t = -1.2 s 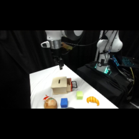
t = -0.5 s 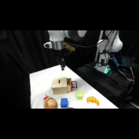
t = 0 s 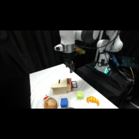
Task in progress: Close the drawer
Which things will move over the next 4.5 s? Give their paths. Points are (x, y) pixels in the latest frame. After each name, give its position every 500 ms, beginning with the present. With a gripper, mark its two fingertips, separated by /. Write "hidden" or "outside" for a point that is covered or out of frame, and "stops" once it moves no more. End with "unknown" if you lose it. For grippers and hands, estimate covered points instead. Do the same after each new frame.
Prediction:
wooden drawer with red front and black handle: (68, 85) (68, 85) (68, 85) (68, 85) (68, 85) (67, 85) (64, 85) stops
black robot gripper: (71, 72)/(66, 67) (75, 76)/(71, 71) (80, 80)/(75, 75) (79, 84)/(76, 80) (78, 87)/(77, 86) (73, 88)/(73, 86) (70, 88)/(69, 87) (70, 88)/(69, 87) (71, 87)/(70, 86) (70, 82)/(70, 81)

